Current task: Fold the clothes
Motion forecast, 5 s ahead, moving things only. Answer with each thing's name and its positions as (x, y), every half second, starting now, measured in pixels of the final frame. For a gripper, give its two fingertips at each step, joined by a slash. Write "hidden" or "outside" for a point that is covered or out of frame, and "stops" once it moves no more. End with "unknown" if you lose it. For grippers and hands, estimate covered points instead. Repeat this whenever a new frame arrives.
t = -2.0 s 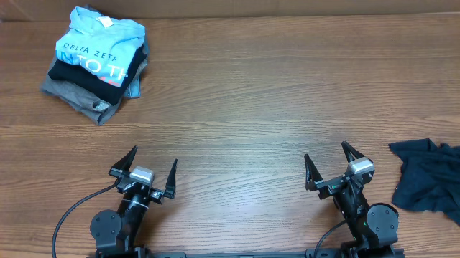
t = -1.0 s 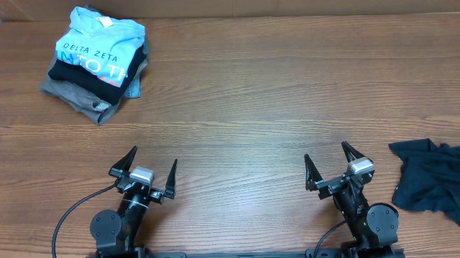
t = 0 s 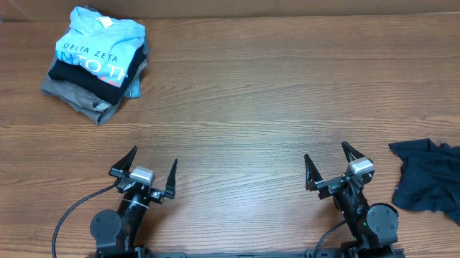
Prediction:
dark navy t-shirt: (433, 177) (433, 177) (433, 177) (433, 177) (433, 177) (433, 177) (371, 133) (275, 110) (254, 106) stops
robot's left gripper: (138, 148)/(175, 160) (128, 141)/(169, 153) (107, 110)/(151, 115) (111, 104)/(152, 101) (114, 111)/(154, 107) (114, 111)/(154, 107) (112, 105)/(152, 101) (95, 94)/(140, 90) (115, 101)/(151, 98) (177, 113)/(200, 114) (191, 117)/(207, 118)
robot's right gripper: (307, 155)/(342, 143) (313, 152)/(349, 141) (316, 114)/(355, 113) (359, 88)/(390, 108) (389, 125)/(404, 143) (399, 143)/(402, 147) (311, 95)/(311, 95) (226, 123)/(247, 120) (323, 102)/(340, 112) (306, 102)/(320, 109) (311, 109)/(317, 112)

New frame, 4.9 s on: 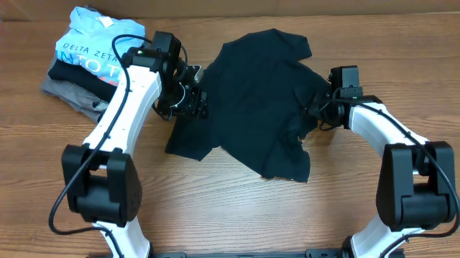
dark navy t-shirt: (254, 106) (264, 107) (270, 107) (270, 107) (270, 107) (270, 107) (271, 106) (276, 102) (290, 108) (290, 109) (278, 117)
robot's left gripper: (187, 115)/(207, 116) (198, 129)/(207, 129) (196, 129)/(206, 129) (191, 111)/(201, 111) (181, 98)/(196, 99) (154, 101)/(176, 99) (154, 101)/(176, 100) (160, 107)/(181, 105) (191, 137)/(209, 137) (209, 160)/(221, 161) (180, 162)/(181, 162)
robot's right gripper: (308, 106)/(320, 112) (344, 106)/(344, 106) (404, 117)/(417, 135) (331, 163)/(344, 175) (321, 170)/(321, 170) (322, 165)/(331, 174) (321, 171)/(323, 173) (379, 148)/(379, 148) (383, 168)/(383, 168) (377, 172)/(377, 173) (372, 178)/(373, 179)

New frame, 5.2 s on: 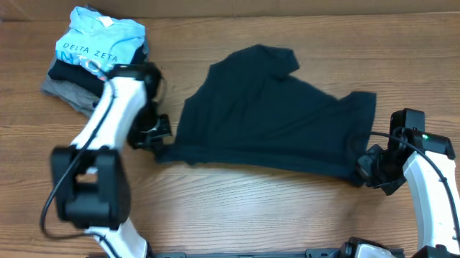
dark navy t-shirt: (272, 120) (274, 123) (280, 118) (284, 116) (285, 116) (285, 116) (285, 117) (285, 120) (282, 125) stops
robot's left gripper: (156, 152)/(156, 152) (171, 140)/(172, 140) (184, 112)/(184, 112) (196, 94)/(197, 93) (184, 102)/(200, 100) (174, 123)/(196, 121) (180, 124)/(196, 123) (174, 137)/(174, 137) (168, 133)/(185, 130) stops
robot's right gripper: (362, 179)/(363, 180) (353, 183)/(353, 183) (366, 173)/(366, 173) (363, 169)/(363, 170) (366, 162)/(369, 168) (365, 169)/(376, 188) (348, 174)/(355, 185) (356, 186)/(363, 196) (348, 179)/(360, 196) (344, 184)/(345, 184) (347, 162)/(347, 162)

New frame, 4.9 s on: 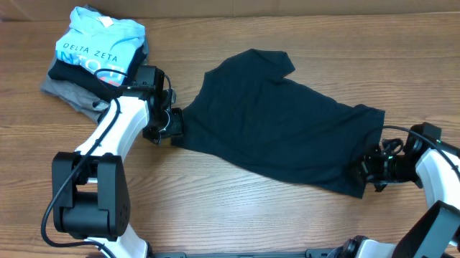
dark navy t-shirt: (282, 125) (284, 121) (284, 121) (285, 120) (287, 119) stops
robot's left gripper: (168, 135)/(184, 132) (175, 136)/(192, 134) (185, 147)/(186, 147) (193, 103)/(193, 103) (200, 91)/(201, 91) (196, 106)/(204, 105) (214, 117)/(224, 119) (214, 123)/(221, 124) (224, 109)/(225, 109) (214, 95)/(231, 98) (189, 124)/(192, 124)
robot's right gripper: (343, 167)/(343, 167) (353, 157)/(353, 157) (354, 157)/(354, 157) (358, 169)/(358, 169) (364, 161)/(364, 161) (359, 151)/(368, 173) (357, 155)/(367, 176) (357, 155)/(367, 176) (357, 154)/(367, 176) (357, 155)/(367, 177) (356, 169)/(368, 191)

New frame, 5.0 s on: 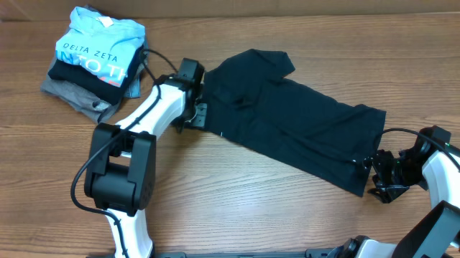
dark navy t-shirt: (290, 120) (289, 120) (289, 120) (289, 120) (289, 120) (289, 120) (291, 122) (293, 125) (295, 128) (296, 130) (273, 135)
robot's left gripper: (189, 124)/(192, 124) (171, 126)/(171, 126) (172, 126)/(172, 126) (173, 125)/(174, 125) (174, 125)/(174, 125) (173, 126)/(177, 125) (170, 124)/(182, 123) (180, 122)/(183, 122) (178, 126)/(196, 124) (200, 128)/(200, 128) (167, 148)/(167, 148)
robot's right gripper: (356, 169)/(368, 191) (347, 168)/(354, 179) (355, 161)/(361, 171) (358, 139)/(363, 150) (356, 156)/(362, 169) (360, 138)/(363, 148) (348, 178)/(354, 191) (355, 197)/(355, 198) (361, 188)/(373, 209) (360, 183)/(370, 203) (355, 177)/(366, 196)

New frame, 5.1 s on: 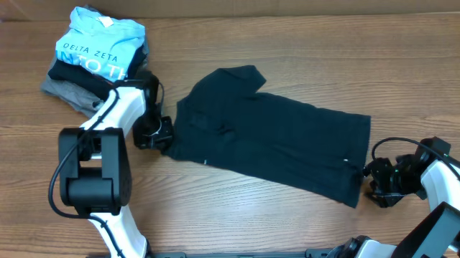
robot's left gripper: (162, 149)/(162, 149) (153, 141)/(165, 137) (185, 118)/(197, 118) (191, 126)/(191, 126) (189, 98)/(201, 98) (187, 98)/(200, 98) (210, 58)/(227, 63) (226, 69)/(239, 71) (235, 75)/(242, 76) (238, 65)/(239, 66) (231, 60)/(240, 62)
robot's right gripper: (354, 174)/(365, 193) (346, 164)/(356, 178) (346, 163)/(356, 178) (346, 163)/(356, 178) (350, 158)/(359, 172) (368, 128)/(377, 143) (363, 104)/(376, 118) (362, 107)/(375, 121) (362, 107)/(375, 122) (365, 108)/(378, 122) (358, 106)/(372, 119)

